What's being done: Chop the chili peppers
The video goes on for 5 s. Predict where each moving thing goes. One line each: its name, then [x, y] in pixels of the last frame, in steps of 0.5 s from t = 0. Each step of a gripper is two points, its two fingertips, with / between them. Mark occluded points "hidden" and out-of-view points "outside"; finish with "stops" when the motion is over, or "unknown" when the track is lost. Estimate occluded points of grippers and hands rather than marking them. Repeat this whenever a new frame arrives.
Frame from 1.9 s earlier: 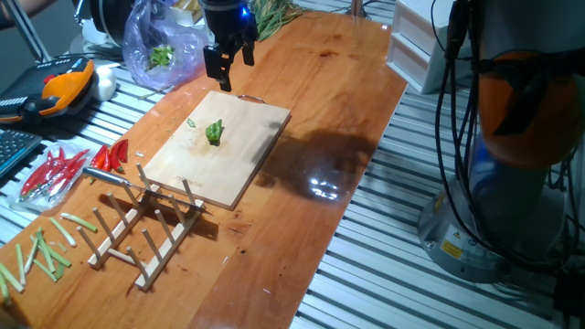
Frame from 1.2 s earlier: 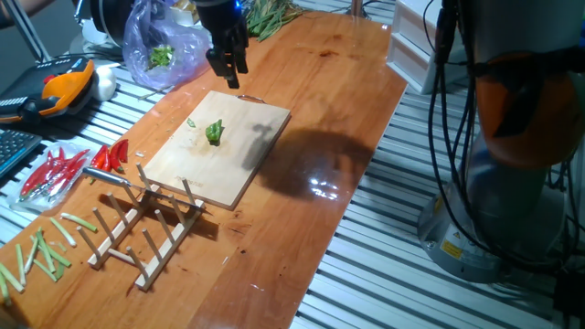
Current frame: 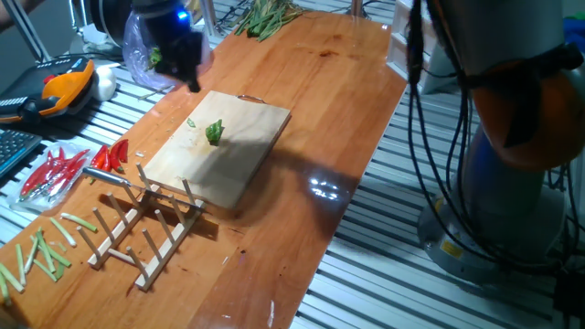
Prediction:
gripper: [198, 88]/[198, 88] [177, 106]/[177, 105] [160, 132]/[168, 124] [144, 158]/[153, 148] [138, 172]/[147, 161] [132, 184]/[148, 166] [135, 192]/[150, 173] [137, 197]/[150, 178] [142, 199]/[153, 181] [147, 195]/[152, 186] [149, 190]/[149, 189]

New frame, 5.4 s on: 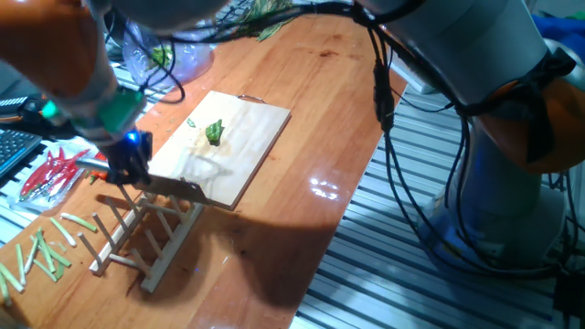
steel cleaver: [148, 182] [153, 164] [162, 141] [172, 117] [182, 96] [190, 96] [194, 99] stops
gripper: [144, 181]/[145, 180] [147, 162]/[148, 161] [152, 128]/[153, 127] [160, 101]/[161, 100] [178, 94]/[178, 93] [187, 96]/[188, 95] [192, 100]/[192, 100] [193, 100]/[194, 100] stops

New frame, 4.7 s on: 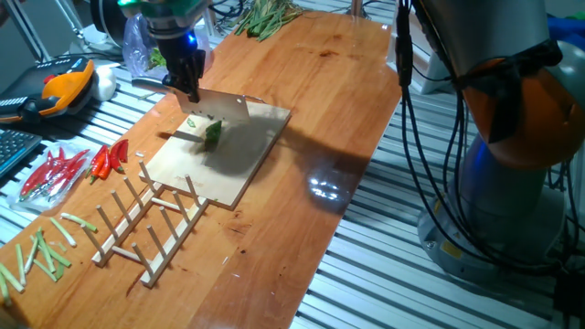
steel cleaver: [197, 99] [197, 103] [198, 107] [198, 111] [197, 116] [197, 120] [197, 123] [198, 126] [198, 127] [198, 127] [197, 115]
gripper: [194, 99]/[195, 99] [197, 99]/[197, 99] [196, 109]/[197, 108] [194, 112]/[195, 112] [194, 118]/[195, 117] [194, 122]/[194, 121] [194, 123]/[195, 123] [196, 128]/[196, 127] [196, 131]/[197, 130] [194, 131]/[195, 130] [194, 119]/[194, 118]

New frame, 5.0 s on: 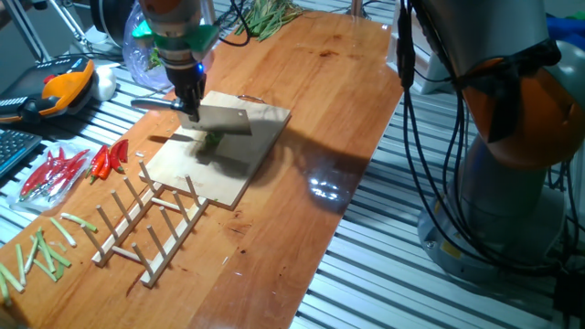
steel cleaver: [197, 115] [199, 116] [199, 126] [198, 130] [201, 135] [197, 135] [191, 133] [193, 138] [197, 139] [193, 126] [192, 122]
gripper: [194, 119]/[194, 118] [195, 121]/[195, 121] [194, 130]/[195, 130] [194, 133]/[195, 133] [196, 139]/[196, 139] [190, 138]/[191, 138] [186, 134]/[186, 133] [188, 141]/[189, 141] [194, 145]/[194, 144] [189, 130]/[190, 129] [189, 124]/[189, 124]

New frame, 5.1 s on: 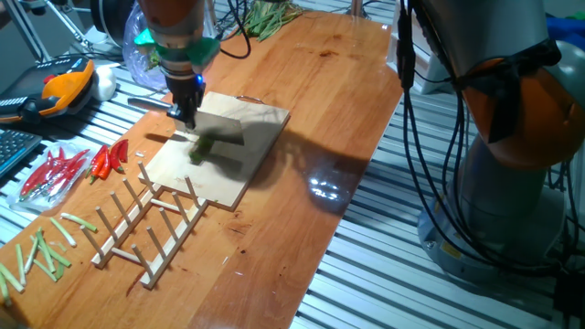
steel cleaver: [192, 122] [195, 129] [195, 126] [195, 122] [196, 120] [198, 122] [199, 122] [200, 119] [200, 116] [203, 118] [205, 124]
gripper: [189, 126]/[190, 125] [191, 132]/[192, 132] [195, 138]/[195, 137] [199, 141]/[200, 141] [193, 125]/[194, 124] [195, 128]/[196, 127] [199, 134]/[200, 133] [198, 131]/[198, 130] [196, 121]/[197, 120] [199, 127]/[200, 127] [203, 132]/[203, 131]

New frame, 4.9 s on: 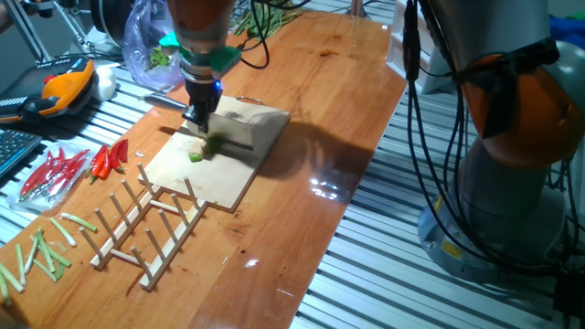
steel cleaver: [205, 122] [208, 129] [207, 128] [203, 128] [199, 115] [204, 118] [210, 121] [215, 123] [216, 125] [214, 127] [207, 125]
gripper: [202, 131]/[203, 130] [205, 136]/[205, 135] [204, 136]/[204, 135] [199, 135]/[200, 135] [196, 125]/[197, 124] [204, 129]/[205, 129] [209, 128]/[209, 128] [212, 132]/[212, 132] [214, 136]/[215, 136] [211, 138]/[212, 138] [204, 136]/[205, 136]

